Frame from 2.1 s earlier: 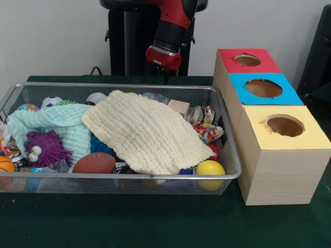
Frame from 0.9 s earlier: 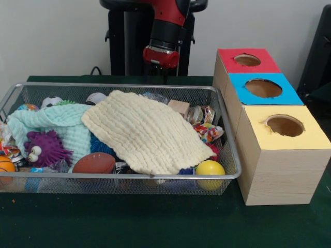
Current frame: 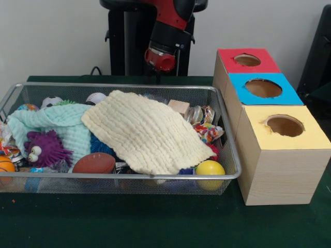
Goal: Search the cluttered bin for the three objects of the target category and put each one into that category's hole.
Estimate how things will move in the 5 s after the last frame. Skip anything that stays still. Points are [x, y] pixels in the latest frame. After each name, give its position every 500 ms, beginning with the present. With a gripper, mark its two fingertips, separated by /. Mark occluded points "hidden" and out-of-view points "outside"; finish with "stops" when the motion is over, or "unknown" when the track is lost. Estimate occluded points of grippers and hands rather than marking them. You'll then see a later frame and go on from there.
gripper: [151, 92]/[145, 88] [149, 93]/[145, 88] [149, 93]/[145, 88] [147, 89]/[147, 89] [147, 89]/[147, 89] [151, 84]/[151, 84] [178, 56]/[178, 56] [180, 48]/[180, 48] [165, 65]/[165, 65] [150, 84]/[150, 84] [141, 90]/[141, 90]

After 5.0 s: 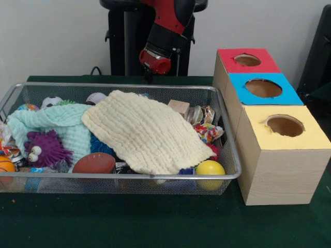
gripper: [141, 91]/[141, 91] [142, 90]/[141, 90] [143, 90]/[141, 89] [147, 87]/[143, 85] [147, 87]/[141, 84] [148, 88]/[140, 84] stops

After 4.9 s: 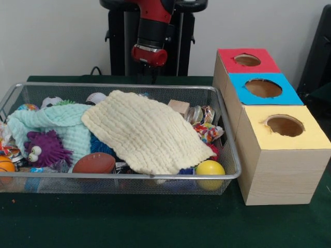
gripper: [148, 88]/[138, 85] [148, 88]/[138, 85] [148, 88]/[138, 85] [146, 89]/[137, 85] [144, 88]/[136, 81] [144, 88]/[136, 80] [144, 89]/[134, 81] [142, 90]/[131, 82] [144, 92]/[131, 86] [153, 96]/[139, 94] [150, 95]/[136, 94]

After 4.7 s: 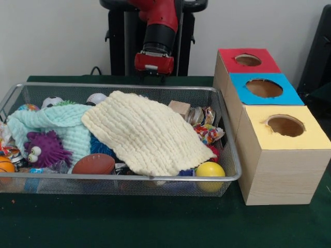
gripper: [154, 97]/[140, 95] [149, 95]/[135, 93] [135, 92]/[135, 92] [134, 88]/[134, 88] [131, 87]/[131, 87] [130, 80]/[130, 80] [133, 77]/[133, 77] [135, 78]/[135, 78] [137, 76]/[137, 76] [139, 70]/[139, 70] [142, 66]/[142, 66]

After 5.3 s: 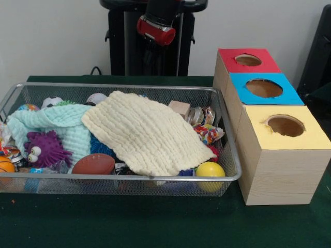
gripper: [145, 62]/[145, 62] [149, 49]/[149, 49] [151, 48]/[146, 44] [154, 50]/[143, 44] [153, 54]/[142, 48] [151, 73]/[139, 68] [155, 84]/[141, 81] [148, 80]/[134, 76] [145, 82]/[131, 77] [144, 83]/[131, 78] [143, 81]/[130, 76]

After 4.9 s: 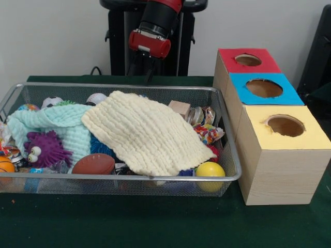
gripper: [142, 81]/[129, 76] [146, 80]/[132, 75] [148, 77]/[134, 73] [147, 77]/[133, 73] [144, 76]/[131, 71] [151, 75]/[137, 70] [155, 71]/[140, 66] [157, 69]/[143, 64] [158, 67]/[143, 62] [156, 68]/[142, 63] [158, 69]/[144, 65]

